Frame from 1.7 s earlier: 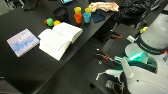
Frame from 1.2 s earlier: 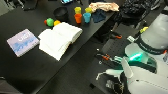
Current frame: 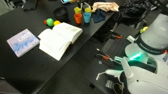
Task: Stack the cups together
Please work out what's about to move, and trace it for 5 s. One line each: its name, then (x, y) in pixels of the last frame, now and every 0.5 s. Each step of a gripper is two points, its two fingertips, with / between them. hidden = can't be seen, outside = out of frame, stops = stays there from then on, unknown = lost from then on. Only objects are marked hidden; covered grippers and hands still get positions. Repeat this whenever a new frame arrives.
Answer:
blue cup: (87, 17) (87, 17) (87, 17) (87, 17) (87, 17) (87, 17) (87, 16) (84, 11) (77, 8) (75, 8) (76, 11)
gripper: (92, 10)/(84, 12) (90, 13)/(84, 13) (91, 12)/(85, 12) (90, 12)/(84, 11) (89, 15)/(84, 14) (87, 15)/(85, 15) (85, 15)/(85, 15) (82, 10)/(82, 10) (75, 6)/(75, 6) (73, 6)/(73, 6) (74, 9)/(73, 9)

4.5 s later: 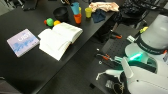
blue cup: (75, 8) (76, 11) (77, 15) (77, 16) stops
gripper: (73, 6)/(73, 6) (74, 9)/(73, 9) (74, 11)/(74, 11) (76, 9)/(71, 10) (77, 6)/(69, 7) (79, 7)/(71, 8) (79, 9)/(72, 11) (79, 8)/(71, 10) (79, 10)/(72, 12) (78, 11)/(75, 11) (78, 10)/(77, 10)

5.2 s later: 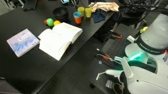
yellow cup: (81, 12) (81, 12) (81, 12) (81, 12) (81, 12) (82, 12) (83, 13) (83, 12) (82, 9) (79, 6) (76, 6)
gripper: (78, 8)/(77, 9) (77, 4)/(75, 6) (80, 6)/(74, 9) (82, 9)/(76, 12) (81, 12)/(78, 13) (80, 14)/(79, 14) (80, 13)/(79, 13) (80, 12)/(80, 13) (80, 9)/(80, 9) (76, 6)/(75, 7) (73, 6)/(73, 7)

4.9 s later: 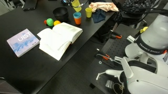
yellow cup: (77, 6) (75, 7) (74, 9) (75, 10) (77, 14) stops
gripper: (74, 6)/(73, 6) (73, 8)/(72, 8) (71, 9)/(70, 10) (71, 10)/(71, 10) (73, 10)/(70, 12) (77, 1)/(70, 7) outside/(76, 0) (88, 3)/(80, 4) (95, 7)/(87, 8) (97, 10)/(90, 10) (97, 10)/(90, 10)

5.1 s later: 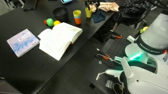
yellow cup: (89, 13) (89, 13) (89, 13) (89, 13) (89, 12) (88, 9) (85, 5) (80, 0) (75, 0) (74, 2) (74, 5)
gripper: (97, 11)/(90, 11) (97, 13)/(90, 12) (95, 15)/(92, 14) (93, 14)/(92, 14) (93, 13)/(92, 13) (92, 11)/(91, 11) (89, 4)/(89, 4) outside outside (78, 0)/(77, 0) (78, 3)/(78, 3)

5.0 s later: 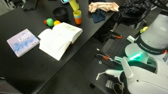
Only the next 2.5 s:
yellow cup: (74, 5) (75, 7) (75, 9) (75, 10) (76, 12) (77, 14)
gripper: (78, 3)/(78, 3) (79, 6)/(78, 6) (79, 7)/(78, 7) (80, 8)/(79, 8) (79, 8)/(79, 8) (82, 7)/(76, 8)

